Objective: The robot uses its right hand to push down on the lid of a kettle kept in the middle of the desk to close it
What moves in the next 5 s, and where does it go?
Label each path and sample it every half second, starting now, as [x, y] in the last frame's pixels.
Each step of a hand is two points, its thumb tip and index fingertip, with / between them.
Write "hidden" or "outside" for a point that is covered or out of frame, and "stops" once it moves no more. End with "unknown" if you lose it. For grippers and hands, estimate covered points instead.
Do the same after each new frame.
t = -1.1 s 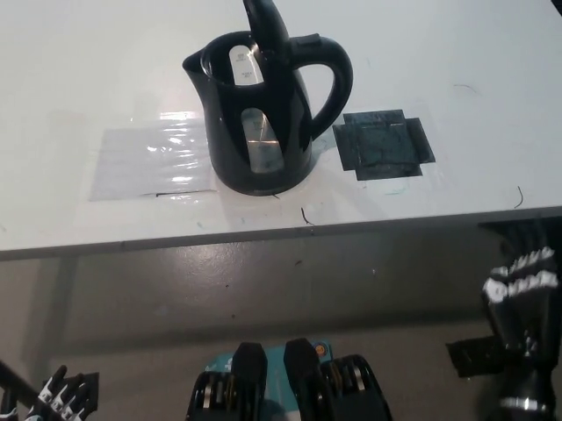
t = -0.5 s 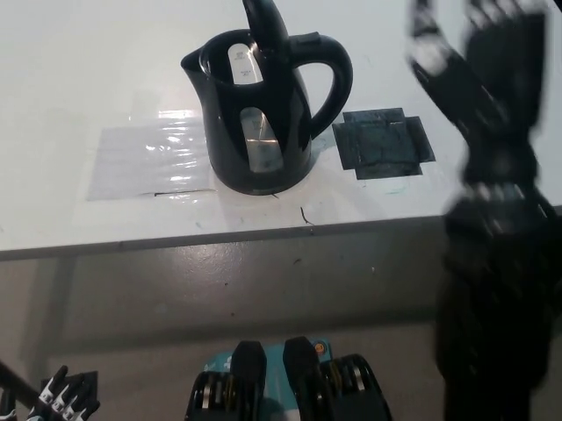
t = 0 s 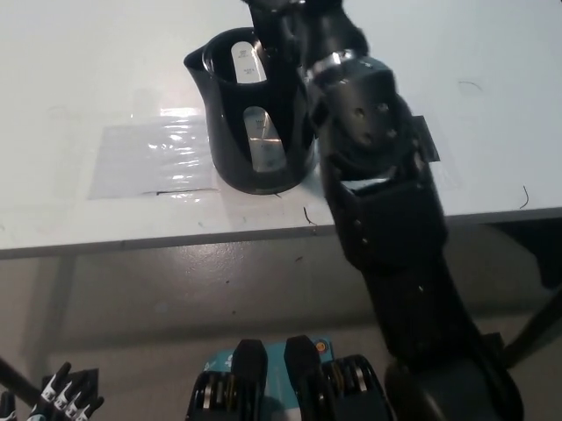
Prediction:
black kettle lid: [265, 20] [265, 20] [264, 19] [258, 22] [245, 39] [243, 45] [241, 48] [241, 54] stops
left robot hand: [8, 394]/[68, 364] [14, 394]/[73, 363] [22, 398]/[82, 367] [35, 401]/[96, 368] [39, 391]/[99, 357] [39, 384]/[100, 352] [40, 375]/[102, 342] [41, 371]/[103, 337] [31, 395]/[90, 363] [26, 405]/[87, 371] [18, 406]/[77, 358]
right robot hand: outside outside outside outside [174, 1]/[217, 0] [178, 3]/[218, 0] [176, 9]/[218, 4] [178, 29]/[225, 4] [189, 58]/[235, 2] [278, 137]/[332, 87] [412, 266]/[464, 204]

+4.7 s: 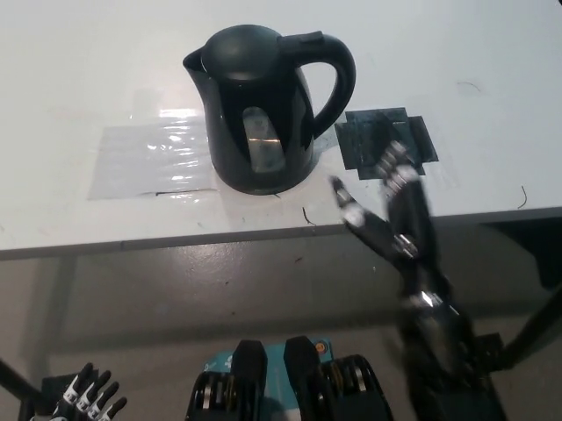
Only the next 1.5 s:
left robot hand: [26, 401]/[90, 365] [13, 410]/[69, 353] [4, 396]/[68, 360] [6, 385]/[70, 348]
right robot hand: [334, 180]/[393, 144] [465, 324]/[511, 245] [485, 291]/[517, 241] [487, 290]/[513, 248]

